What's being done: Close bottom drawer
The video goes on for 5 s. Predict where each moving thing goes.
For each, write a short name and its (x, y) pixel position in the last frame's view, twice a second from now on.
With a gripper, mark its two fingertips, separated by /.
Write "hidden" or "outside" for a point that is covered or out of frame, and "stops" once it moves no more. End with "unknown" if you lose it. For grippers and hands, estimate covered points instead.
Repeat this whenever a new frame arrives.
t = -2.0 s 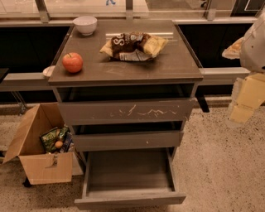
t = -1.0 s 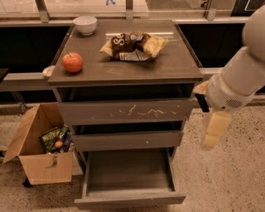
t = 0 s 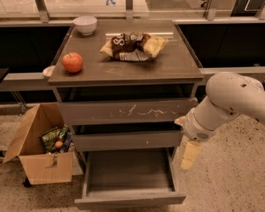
robot gripper with yellow fingers: (175, 121)/(184, 169) (173, 131)/(182, 176) (169, 144)/(178, 188) (164, 156)/(174, 198) (161, 163)/(171, 204) (160, 170)/(171, 209) (160, 181)/(169, 210) (160, 194)/(163, 206) (161, 199)/(162, 201) (163, 200)/(164, 203) (163, 203)/(164, 206)

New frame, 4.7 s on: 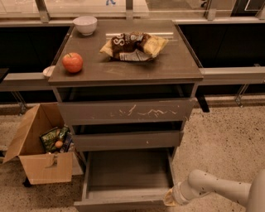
grey bottom drawer: (130, 181) (130, 181) (130, 181) (130, 181) (130, 180) (130, 179) (130, 177) (130, 177) (129, 173) (129, 167) (129, 166)
robot gripper with yellow fingers: (164, 201)/(165, 204) (163, 204)/(164, 207) (161, 208)/(162, 210) (161, 208)/(162, 210) (160, 207)/(161, 210) (158, 206)/(160, 209) (157, 205)/(158, 208) (156, 202)/(159, 210) (156, 194)/(164, 210) (155, 189)/(165, 210) (152, 190)/(157, 208)

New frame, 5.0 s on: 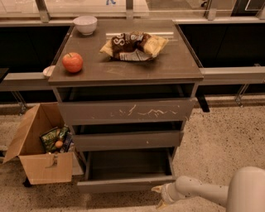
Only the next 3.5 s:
grey bottom drawer: (129, 166) (129, 166) (129, 164) (129, 161) (129, 159) (129, 159) (129, 155) (128, 151)
robot gripper with yellow fingers: (152, 190)/(157, 208) (151, 186)/(153, 194) (151, 184)/(152, 187) (150, 182)/(151, 185) (150, 181)/(151, 186) (149, 177)/(152, 191) (149, 169)/(155, 197) (148, 164)/(157, 197)

